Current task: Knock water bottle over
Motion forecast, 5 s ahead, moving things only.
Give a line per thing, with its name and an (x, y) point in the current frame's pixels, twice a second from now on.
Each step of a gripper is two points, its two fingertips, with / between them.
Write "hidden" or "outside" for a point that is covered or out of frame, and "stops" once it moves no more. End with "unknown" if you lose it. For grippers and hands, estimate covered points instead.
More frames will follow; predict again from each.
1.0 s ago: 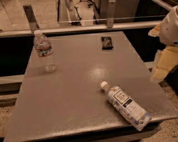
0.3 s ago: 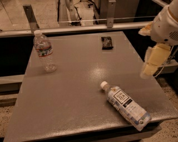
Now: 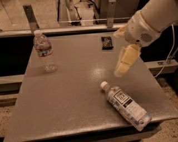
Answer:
clear water bottle with red-edged label: (45, 52) (45, 52) (45, 52) (45, 52) (45, 52) (45, 52) (45, 52) (47, 51) (51, 47) (60, 39) (66, 44)
robot gripper with yellow fingers: (118, 74)/(114, 34) (93, 72)/(91, 34) (91, 72)/(88, 33) (79, 71)/(80, 33) (66, 68)/(69, 33) (55, 67)/(58, 36) (44, 67)/(48, 40) (40, 60)/(44, 44) (46, 55)/(49, 43) (57, 49)/(58, 36) (65, 53)/(64, 40)

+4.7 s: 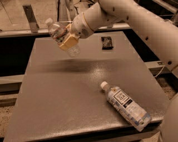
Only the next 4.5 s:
clear water bottle with red-edged label: (63, 38) (67, 47) (68, 55) (66, 60) (63, 61) (64, 62) (64, 69) (64, 70) (64, 66) (64, 63)
robot gripper with yellow fingers: (61, 48)/(61, 35) (68, 56)/(65, 43) (70, 64)/(66, 49) (69, 69)/(64, 54) (67, 71)/(61, 55) (72, 75)/(55, 48) (72, 75)/(56, 48) (80, 69)/(67, 39) (94, 60)/(86, 27) (103, 54)/(98, 20)

